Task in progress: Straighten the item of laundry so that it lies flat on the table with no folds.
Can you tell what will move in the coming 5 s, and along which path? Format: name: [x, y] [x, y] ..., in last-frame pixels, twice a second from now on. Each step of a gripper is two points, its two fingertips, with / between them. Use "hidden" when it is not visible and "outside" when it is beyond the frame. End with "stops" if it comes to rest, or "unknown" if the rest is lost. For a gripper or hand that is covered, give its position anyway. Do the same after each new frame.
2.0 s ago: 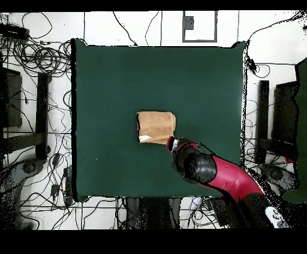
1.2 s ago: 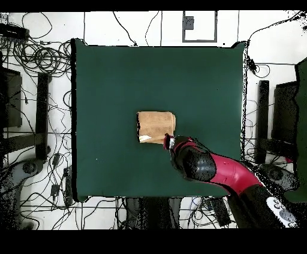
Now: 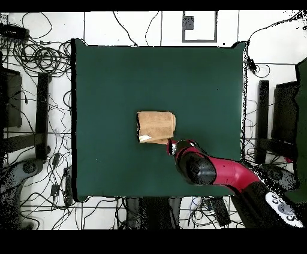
gripper: [171, 139]/[180, 138] [172, 137]/[180, 136] [169, 133]/[177, 133] [167, 129]/[175, 128] [165, 125]/[173, 124] [170, 123]/[179, 121] [175, 126]/[184, 125] [176, 132]/[185, 131] [179, 136]/[187, 136] [173, 139]/[181, 139] [166, 139]/[174, 138]

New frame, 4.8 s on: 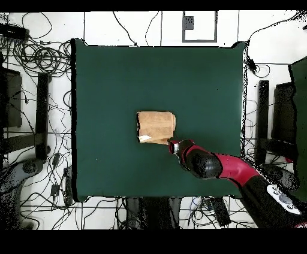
gripper: [168, 140]/[176, 139] [165, 139]/[174, 138] [165, 138]/[173, 137] [163, 138]/[171, 137] [162, 138]/[170, 137] [161, 138]/[169, 137] [166, 136]/[174, 135] [164, 137]/[173, 135] [162, 137]/[170, 136] [162, 138]/[170, 136] [158, 139]/[166, 138]

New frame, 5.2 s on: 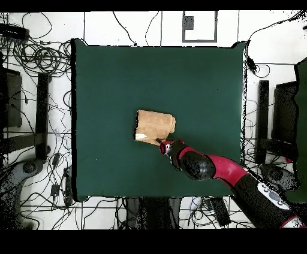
tan towel with white label: [154, 127] [154, 127] [153, 127] [150, 124] [150, 123] [154, 126] [161, 132] [164, 136] [170, 139] [173, 144] [179, 147]
gripper: [158, 139]/[166, 138] [158, 138]/[166, 138] [158, 138]/[165, 137] [154, 138]/[154, 138] [155, 138]/[155, 138] [166, 138]/[166, 138] [175, 136]/[175, 136] [177, 138]/[177, 138] [179, 139]/[179, 139] [190, 148]/[190, 148] [208, 154]/[208, 154]

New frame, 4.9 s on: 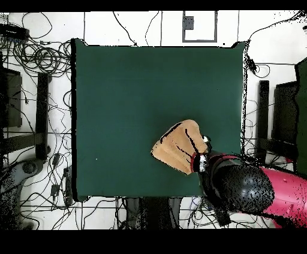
tan towel with white label: [179, 147] [174, 142] [163, 138] [162, 133] [161, 131] [153, 131] [145, 127] stops
gripper: [206, 154]/[206, 154] [197, 151]/[197, 151] [167, 149]/[167, 149] [154, 143]/[154, 143] [160, 141]/[160, 141] [145, 138]/[145, 138] [110, 133]/[110, 133] [103, 125]/[103, 125] [121, 122]/[121, 122] [154, 121]/[154, 121] [165, 132]/[165, 132]

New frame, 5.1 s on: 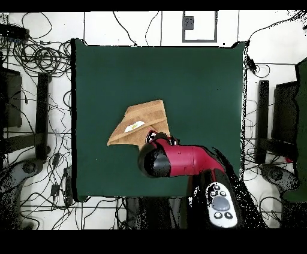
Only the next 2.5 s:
gripper: [165, 133]/[165, 133] [163, 132]/[163, 132] [160, 134]/[160, 134] [156, 132]/[156, 132] [156, 130]/[156, 130] [155, 126]/[155, 126]

